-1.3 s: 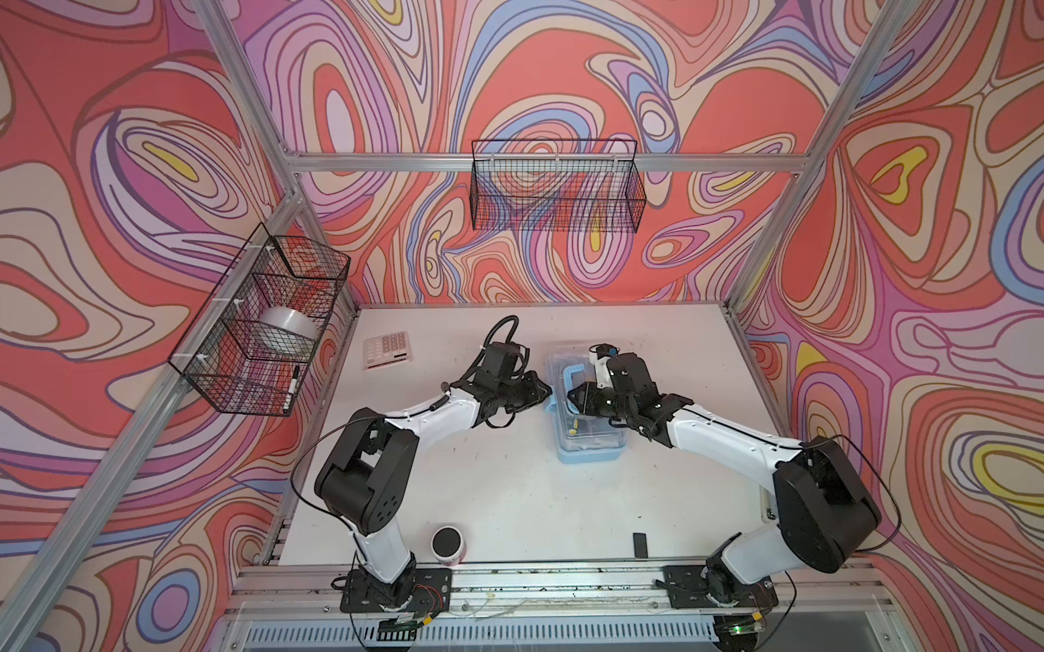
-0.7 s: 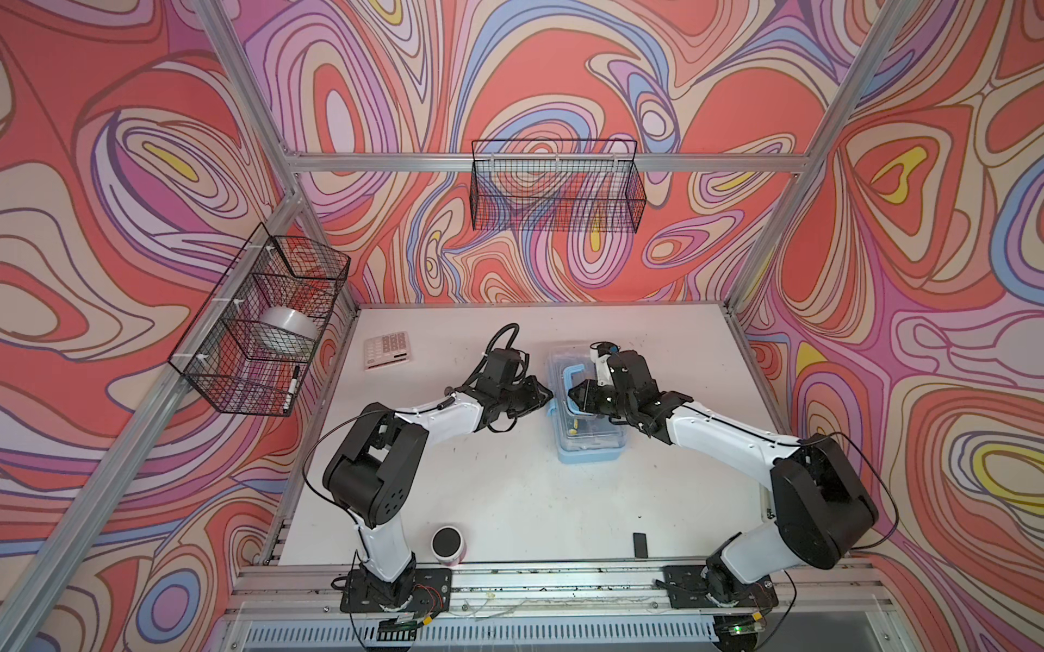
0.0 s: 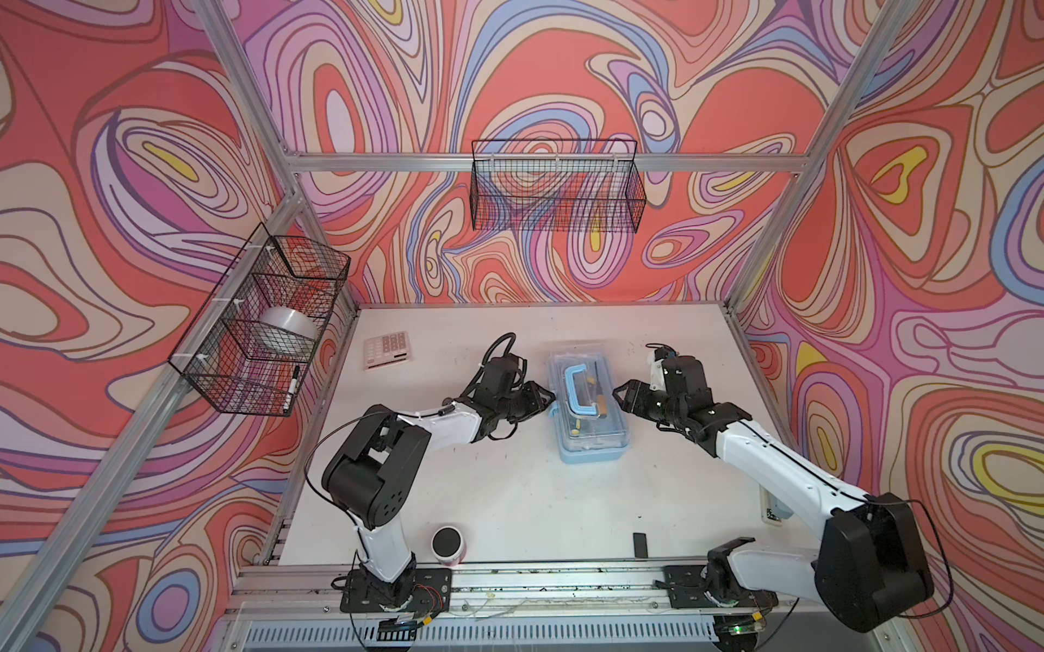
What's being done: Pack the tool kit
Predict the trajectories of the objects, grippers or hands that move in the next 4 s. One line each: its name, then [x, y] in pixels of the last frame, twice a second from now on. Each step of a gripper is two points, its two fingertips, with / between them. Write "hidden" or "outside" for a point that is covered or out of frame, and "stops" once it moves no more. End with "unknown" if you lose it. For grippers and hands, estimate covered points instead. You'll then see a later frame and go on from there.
robot's left gripper: [548, 403]/[555, 399] [549, 405]/[556, 401] [556, 403]/[561, 399] [553, 405]/[560, 400] [502, 389]/[531, 379] [412, 400]/[455, 398] [379, 407]/[419, 399] [392, 398]/[432, 393] [398, 395]/[437, 392]
robot's right gripper: [614, 392]/[632, 399] [603, 398]/[618, 406] [608, 398]/[621, 408] [607, 396]/[621, 405] [628, 372]/[661, 381] [656, 387]/[696, 394] [652, 383]/[693, 387] [661, 387]/[698, 391] [657, 378]/[694, 380]

